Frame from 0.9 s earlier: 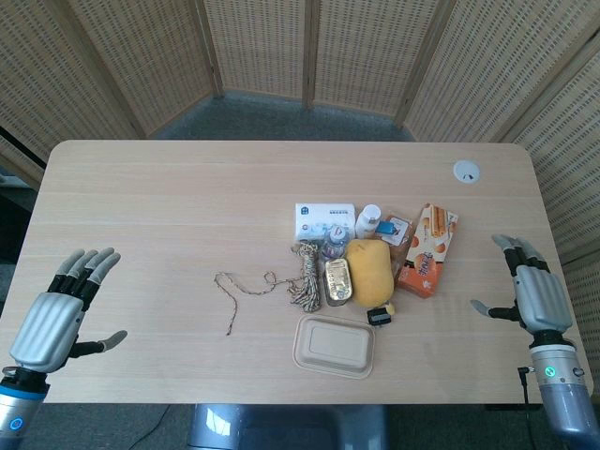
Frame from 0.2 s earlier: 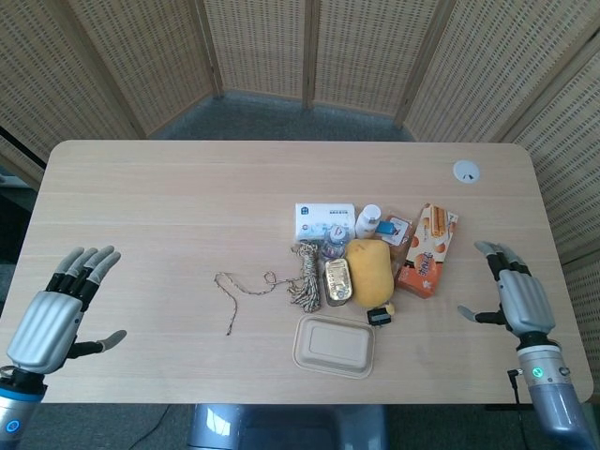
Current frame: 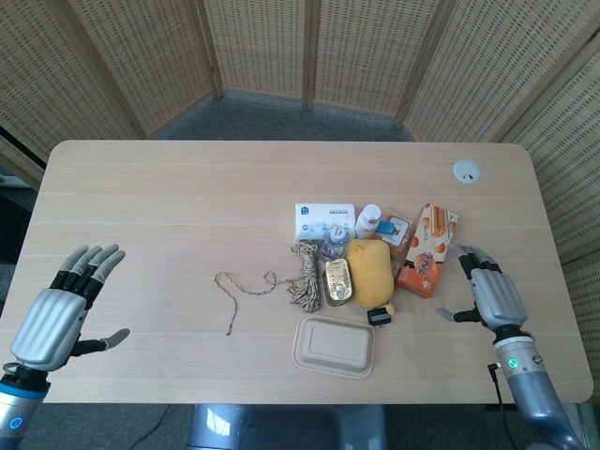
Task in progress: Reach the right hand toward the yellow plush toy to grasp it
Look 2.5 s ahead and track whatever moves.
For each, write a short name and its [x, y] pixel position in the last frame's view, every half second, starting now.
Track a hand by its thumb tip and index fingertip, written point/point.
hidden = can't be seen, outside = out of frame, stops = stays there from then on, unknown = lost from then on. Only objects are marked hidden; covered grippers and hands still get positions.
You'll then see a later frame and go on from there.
yellow plush toy: [370, 273] [370, 273] [370, 273] [366, 268] [367, 266] [377, 262]
right robot hand: [437, 309]/[448, 246] [396, 305]/[399, 246] [379, 304]/[382, 246] [367, 301]/[367, 241] [368, 293]/[368, 236] [377, 285]/[379, 233]

